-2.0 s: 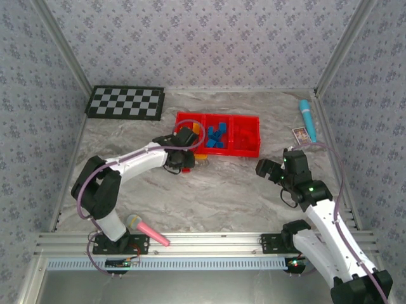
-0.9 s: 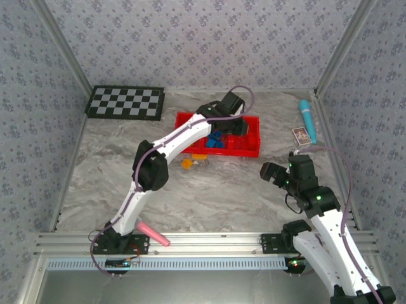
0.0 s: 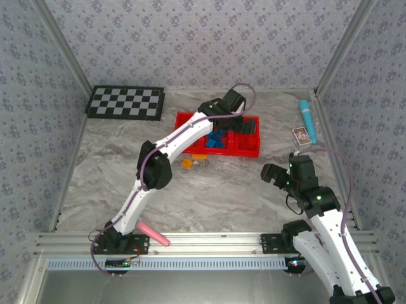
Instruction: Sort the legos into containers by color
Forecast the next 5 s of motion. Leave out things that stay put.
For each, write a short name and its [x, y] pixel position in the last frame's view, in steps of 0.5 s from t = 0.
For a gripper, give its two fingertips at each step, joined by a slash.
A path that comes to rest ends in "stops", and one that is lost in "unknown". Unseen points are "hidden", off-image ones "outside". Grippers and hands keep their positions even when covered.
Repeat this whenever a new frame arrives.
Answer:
small yellow lego brick: [187, 163] [187, 163] [187, 163] [187, 163] hidden hidden hidden hidden [185, 132] stops
robot's left gripper: [229, 125]/[249, 129] [202, 137]/[224, 143] [174, 158]/[195, 164] [176, 160]/[193, 166] [181, 162]/[192, 165] [184, 162]/[189, 164] [180, 153]/[186, 154] [184, 133]/[189, 134] [184, 122]/[197, 123] [177, 132]/[197, 133] [179, 162]/[199, 162]
robot's right gripper: [266, 170]/[288, 179] [265, 167]/[287, 176] [262, 165]/[283, 173] stops

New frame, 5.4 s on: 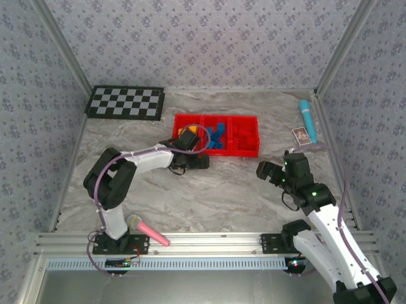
small yellow lego brick: [181, 132] [184, 128] [187, 124] [187, 123] [187, 123] [187, 123] [187, 123] hidden hidden [188, 123] [188, 123]
long yellow lego brick: hidden [200, 157] [200, 158] [199, 158] [199, 158] hidden [188, 126] [189, 129] [187, 132] stops
robot's left gripper: [183, 164]/[204, 163] [191, 154]/[211, 153] [191, 151]/[211, 151] [189, 155]/[205, 155] [192, 155]/[204, 155] [186, 143]/[198, 142] [179, 116]/[191, 115] [179, 122]/[197, 120] [170, 118]/[192, 117] [145, 135]/[169, 138] [129, 145]/[153, 146]
robot's right gripper: [262, 167]/[283, 175] [262, 169]/[283, 177] [263, 169]/[284, 177] [262, 168]/[284, 177] [262, 168]/[284, 177] [263, 168]/[284, 177] [264, 169]/[285, 178] [264, 171]/[286, 179] [265, 169]/[287, 177] [268, 161]/[292, 162] [269, 155]/[291, 156]

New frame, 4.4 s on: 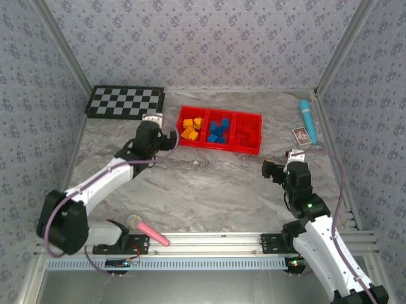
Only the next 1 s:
robot's left gripper: [151, 131]/[173, 132] [132, 144]/[156, 146] [111, 145]/[134, 143]
robot's right gripper: [269, 161]/[292, 164] [273, 154]/[295, 156] [272, 145]/[294, 147]

